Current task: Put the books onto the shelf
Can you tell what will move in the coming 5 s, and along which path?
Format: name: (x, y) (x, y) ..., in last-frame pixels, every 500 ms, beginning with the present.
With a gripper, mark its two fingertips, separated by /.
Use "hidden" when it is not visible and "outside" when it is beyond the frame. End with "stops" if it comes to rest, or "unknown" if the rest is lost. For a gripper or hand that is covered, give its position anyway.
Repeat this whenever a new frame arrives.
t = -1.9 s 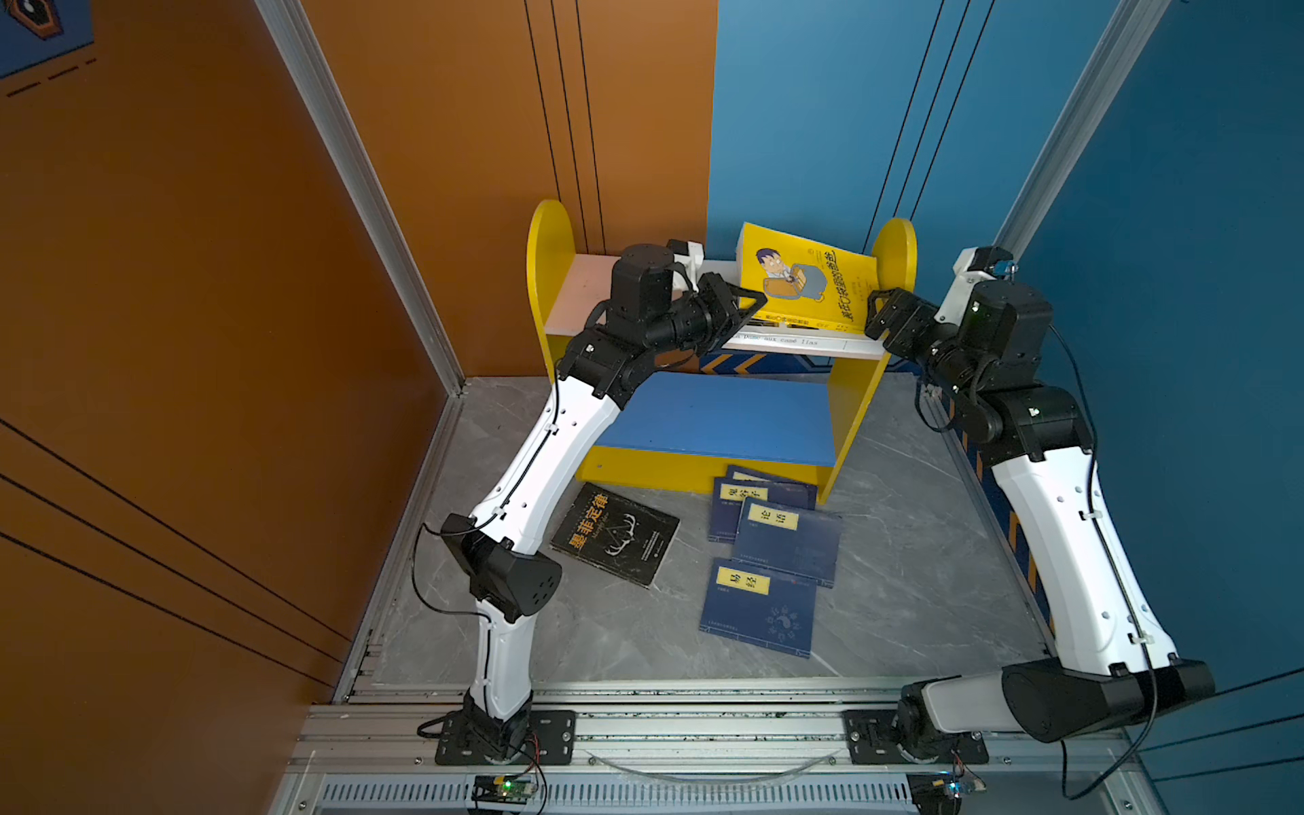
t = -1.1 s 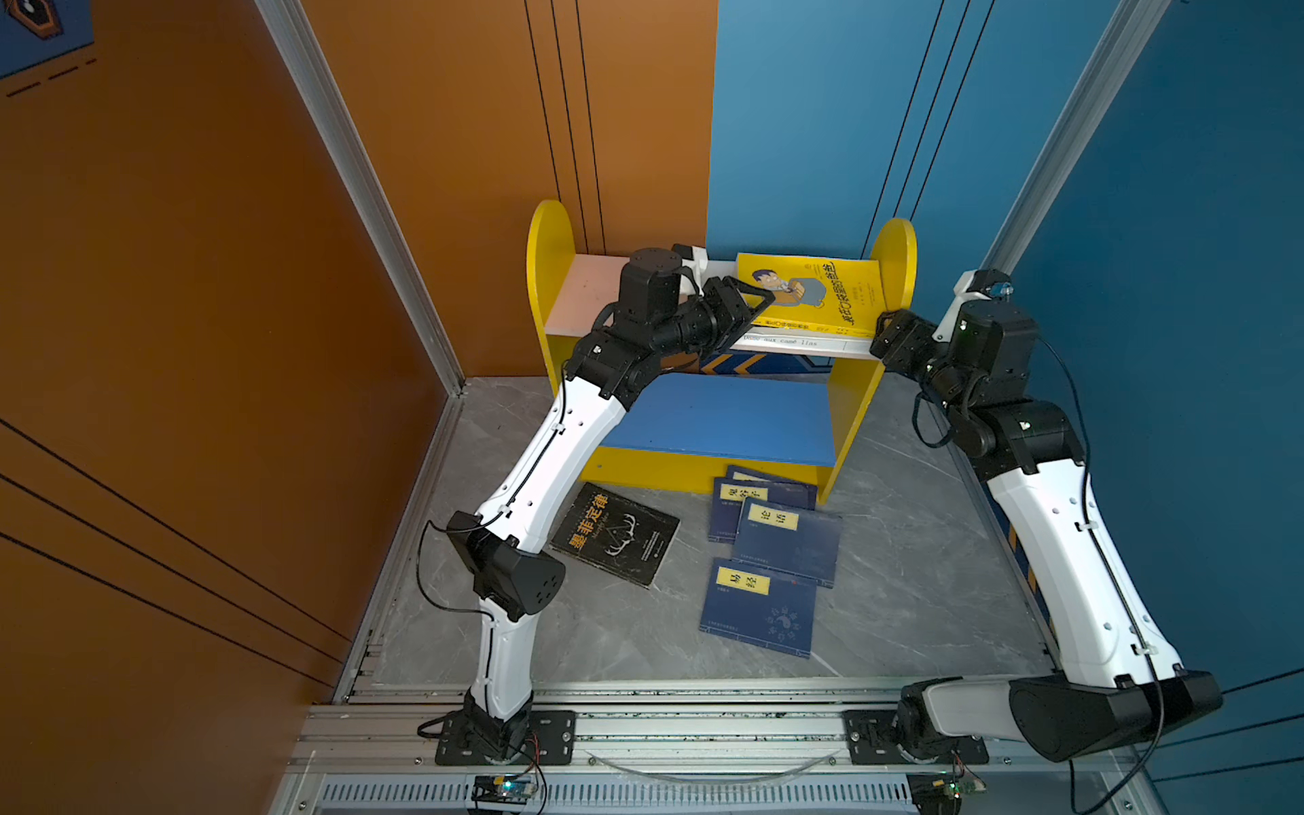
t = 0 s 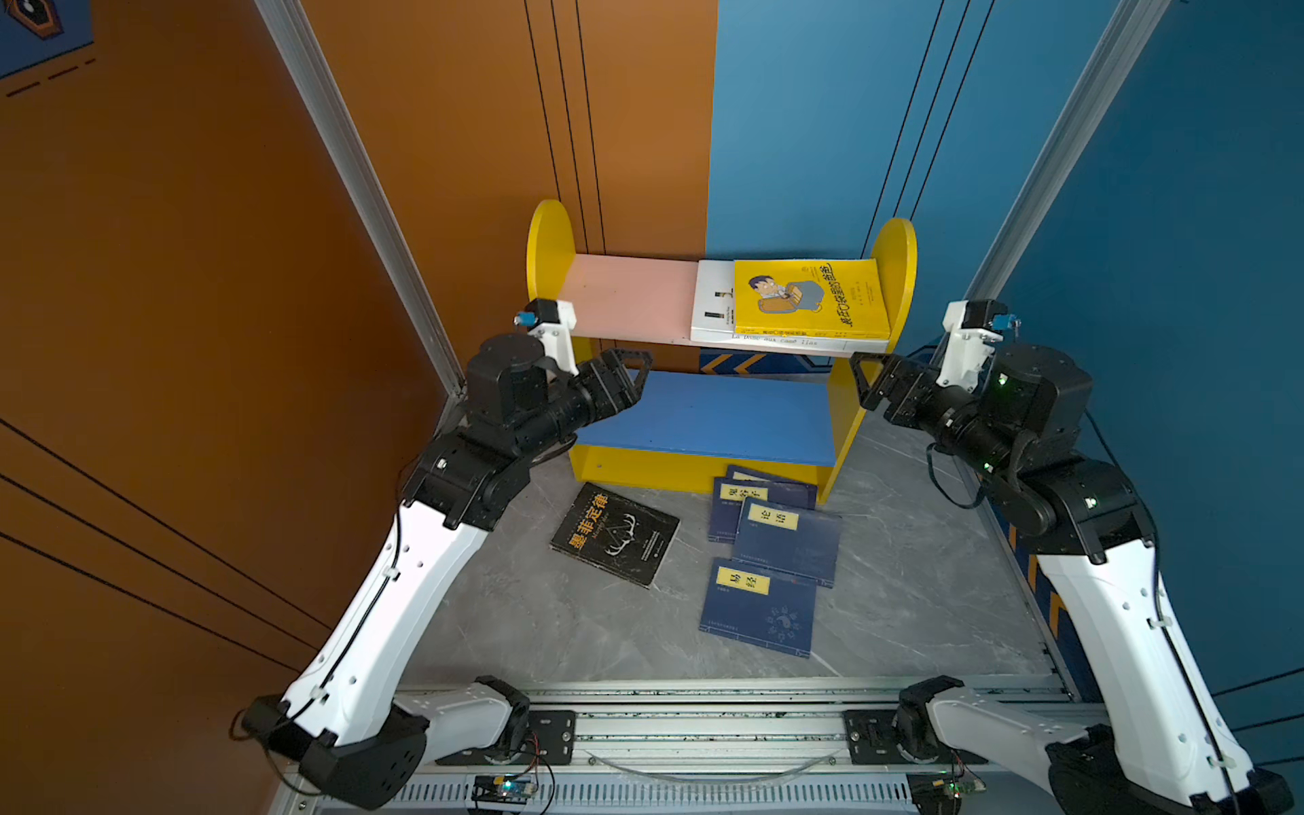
black book with antlers: (615, 534) (615, 534) (615, 534) (616, 534) (616, 531) (606, 523) (600, 523) (601, 528) (570, 481) (521, 369) (577, 262)
robot's left gripper: (616, 373)/(649, 359) (558, 522)/(597, 488) (554, 593)/(587, 552) (572, 585)/(601, 544) (590, 565)/(614, 525) (594, 553)/(610, 517) (597, 536)/(607, 509) (600, 547)/(603, 540) (572, 503)/(575, 498) (514, 398)/(518, 394) (609, 294)/(611, 290)
robot's right gripper: (852, 359)/(901, 372) (761, 478)/(812, 480) (667, 516)/(715, 511) (617, 509)/(659, 503) (616, 517)/(651, 510) (617, 519)/(645, 513) (613, 524)/(640, 520) (618, 526)/(646, 525) (619, 469)/(654, 469) (646, 415)/(686, 403) (780, 341)/(813, 345)

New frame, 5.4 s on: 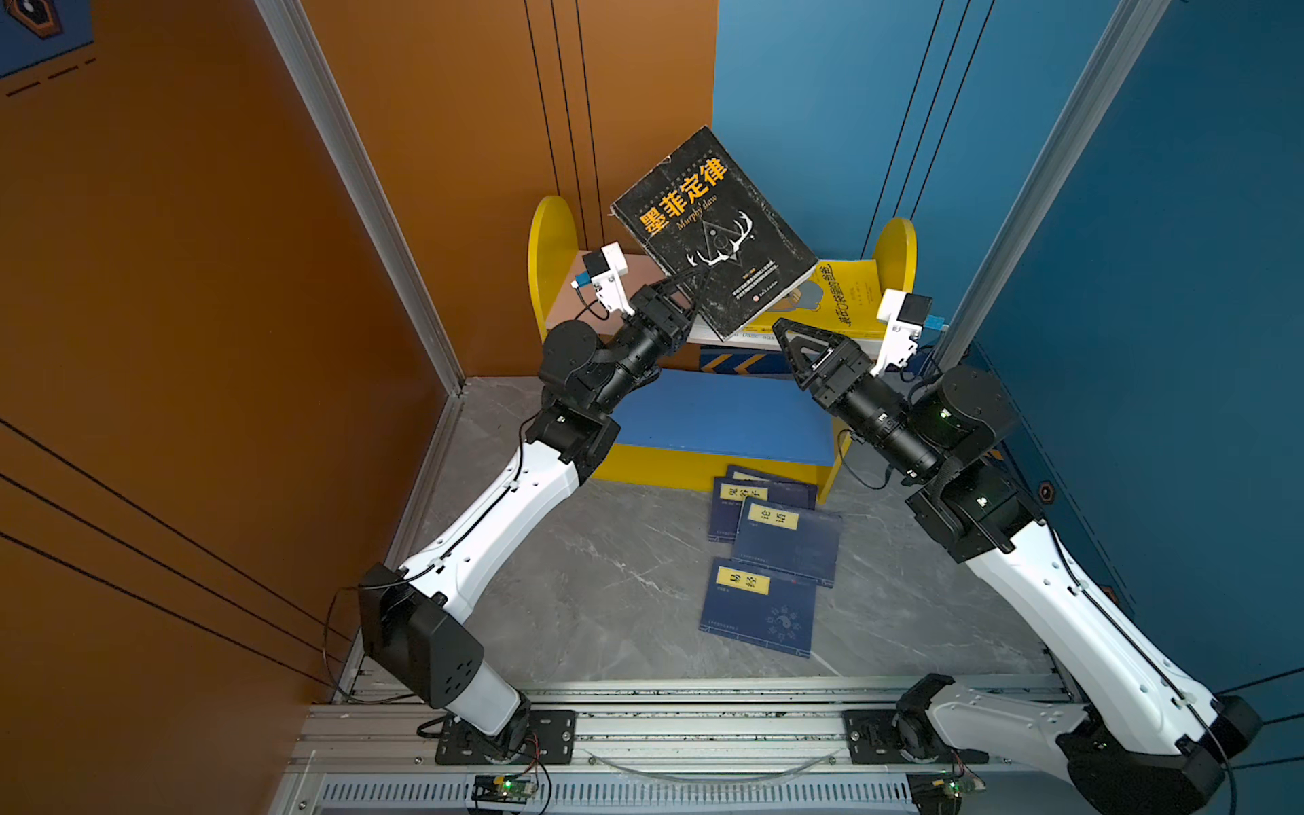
black book with antlers: (715, 232) (731, 200) (730, 197) (741, 203) (753, 212) (795, 232) (803, 266) (783, 280) (781, 264) (788, 255) (801, 265)
robot's left gripper: (709, 271)/(710, 267) (723, 244)/(723, 241) (724, 243)/(723, 240) (731, 248)/(730, 244) (744, 256)/(743, 253) (721, 267)/(719, 245) (672, 273)/(686, 252) (687, 297)/(701, 281) (703, 272)/(705, 268) (707, 258)/(710, 253) (742, 286)/(747, 281)
robot's right gripper: (777, 324)/(792, 341) (770, 292)/(780, 310) (781, 280)/(788, 298) (787, 272)/(795, 292) (773, 274)/(777, 281) (808, 282)/(808, 286) (847, 310)/(845, 314) (829, 318)/(827, 322) (827, 305)/(825, 309) (918, 246)/(930, 279) (936, 268)/(978, 301)

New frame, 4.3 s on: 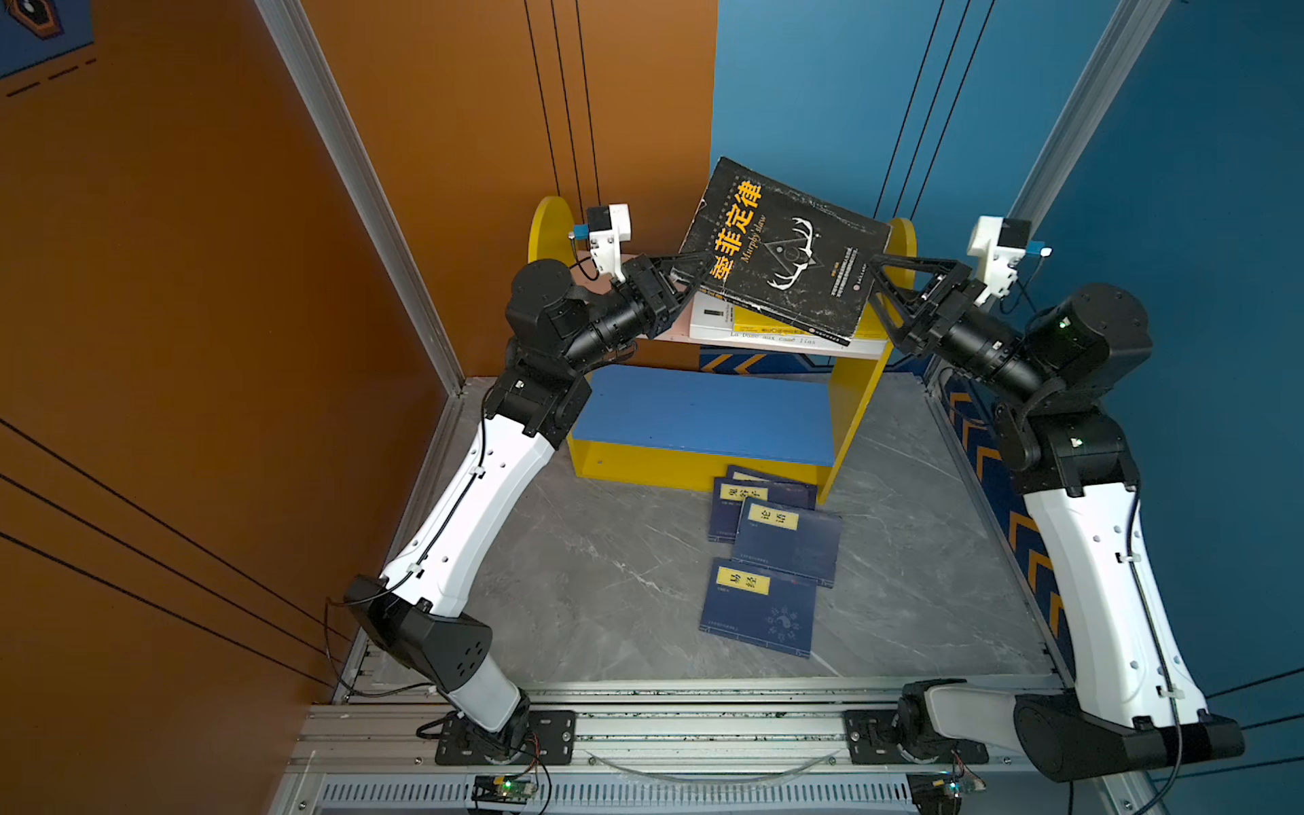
black book with antlers: (782, 251) (796, 261) (809, 271) (819, 277) (815, 275) (813, 279) stops
robot's left gripper: (709, 261)/(711, 256) (729, 274)/(733, 269) (757, 285)/(762, 280) (767, 291)/(772, 285) (766, 290)/(771, 284) (767, 290)/(772, 285) (759, 296)/(769, 284) (678, 274)/(702, 246) (632, 328)/(673, 316) (650, 480)/(694, 480) (683, 540)/(720, 548)
robot's right gripper: (872, 259)/(868, 285) (952, 258)/(985, 291) (904, 280)/(951, 310) (888, 288)/(938, 315) (880, 294)/(929, 320) (861, 305)/(909, 328) (866, 309)/(913, 330) (869, 311)/(916, 333) (857, 300)/(907, 316) (869, 436)/(918, 458) (823, 557)/(865, 583)

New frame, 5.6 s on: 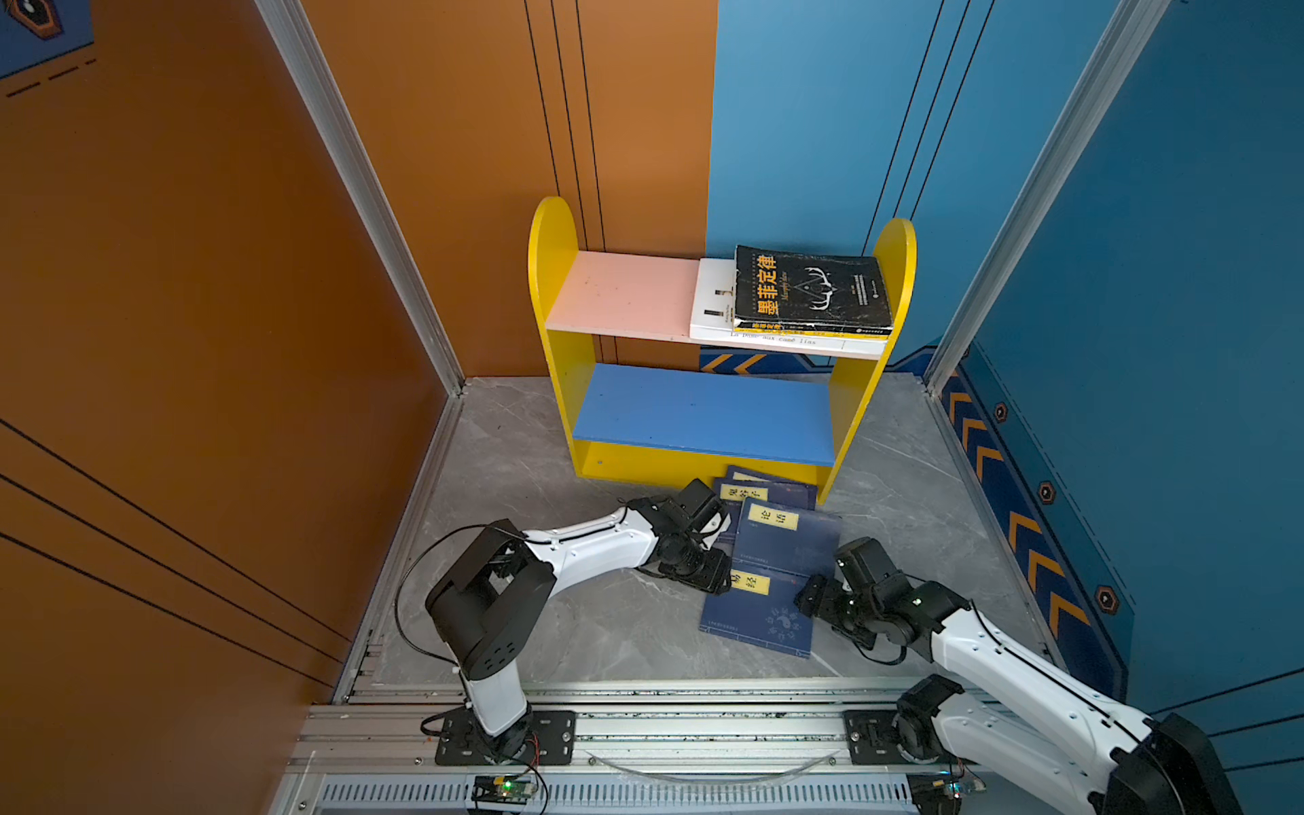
navy book with yellow label: (758, 607) (750, 605) (741, 587) (733, 582) (729, 581) (724, 577) (713, 554) (713, 534) (687, 511) (662, 489) (636, 467)
robot's left gripper: (702, 578)/(729, 588) (702, 590)/(726, 599) (697, 576)/(718, 578) (687, 560)/(707, 559) (687, 555)/(706, 552) (685, 552)/(705, 549) (648, 539)/(675, 520) (657, 584)/(679, 549) (698, 544)/(704, 526) (691, 519)/(692, 515) (622, 466)/(623, 463)
robot's right gripper: (796, 601)/(834, 623) (773, 588)/(803, 607) (767, 577)/(783, 589) (769, 568)/(777, 575) (762, 562)/(770, 568) (759, 570)/(762, 572) (747, 540)/(749, 542) (743, 520)/(744, 523) (748, 525)/(750, 528) (746, 513)/(759, 531) (748, 461)/(766, 496)

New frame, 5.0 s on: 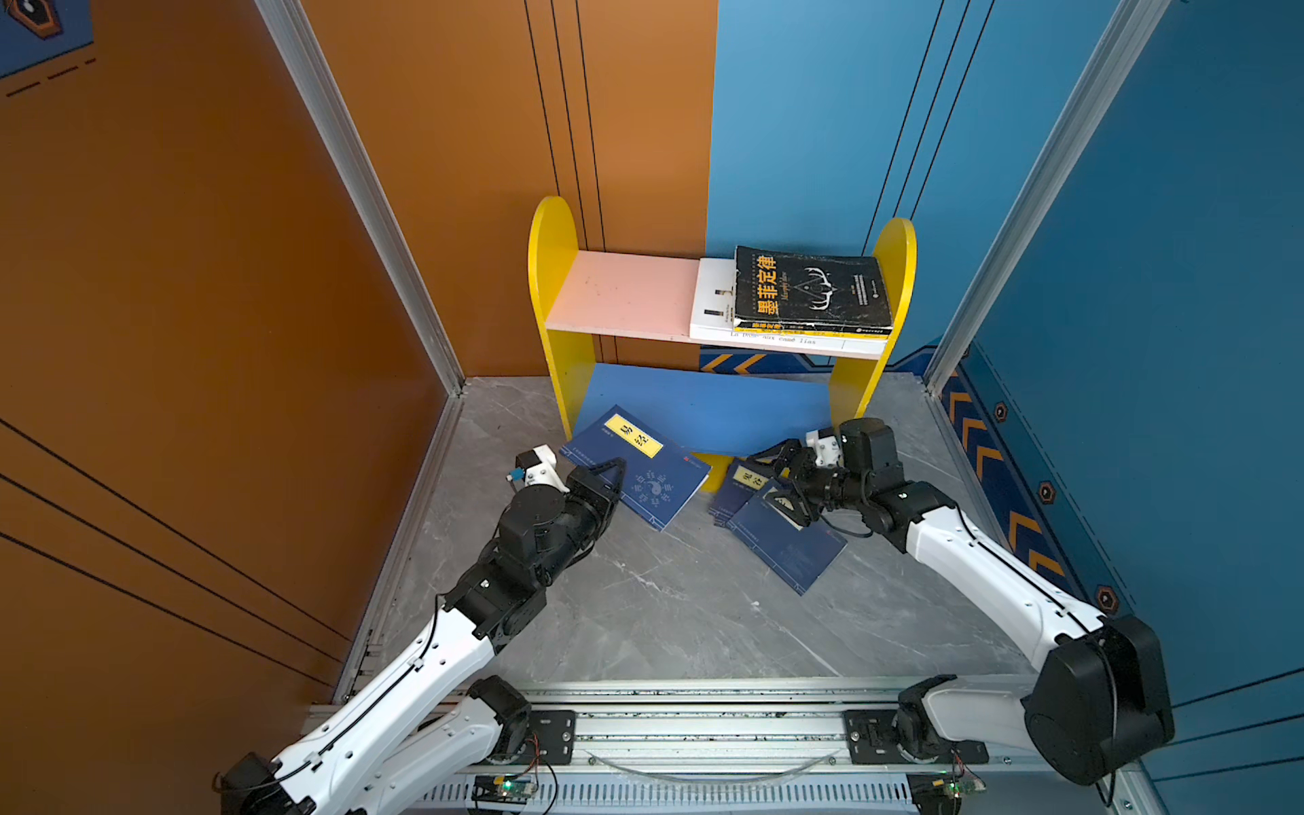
navy book with yellow label: (636, 467) (648, 426) (653, 402) (651, 409) (688, 421) stops
robot's left gripper: (622, 466)/(623, 463) (634, 417)/(636, 414) (643, 400)/(644, 397) (629, 409)/(631, 385) (617, 430)/(630, 400) (631, 443)/(644, 420) (642, 415)/(643, 412) (660, 424)/(662, 422) (658, 416)/(660, 414) (658, 427)/(660, 425) (649, 435)/(665, 418)
robot's right gripper: (748, 461)/(766, 496) (717, 431)/(726, 464) (680, 425)/(688, 451) (679, 424)/(680, 427) (718, 434)/(720, 437) (719, 428)/(721, 431) (715, 413)/(720, 422) (734, 424)/(756, 442) stops

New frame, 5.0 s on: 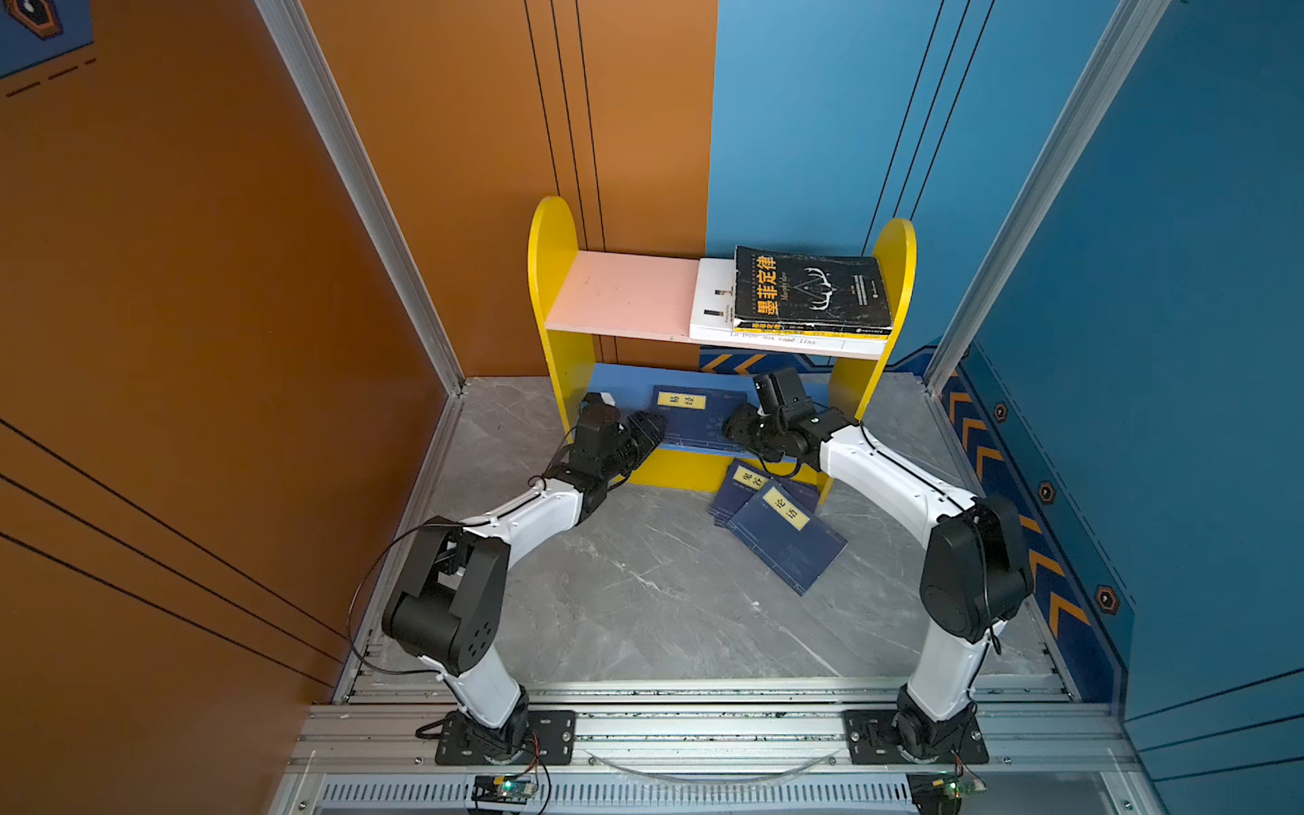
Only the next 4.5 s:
navy book with yellow label: (786, 536) (786, 536) (786, 536) (786, 536) (786, 536) (786, 536) (786, 536) (785, 536) (762, 545) (747, 546)
robot's left gripper: (651, 436)/(665, 419) (638, 430)/(662, 413) (648, 431)/(672, 415) (651, 427)/(675, 412) (646, 430)/(673, 413) (640, 442)/(669, 429) (674, 512)/(704, 496) (699, 541)/(728, 521) (713, 550)/(740, 527) (706, 544)/(727, 523)
robot's right gripper: (724, 427)/(747, 440) (724, 427)/(747, 440) (723, 427)/(747, 440) (724, 425)/(747, 438) (724, 425)/(749, 439) (737, 461)/(775, 467) (805, 500)/(855, 519) (788, 513)/(831, 528) (761, 525)/(801, 536) (741, 549)/(779, 558)

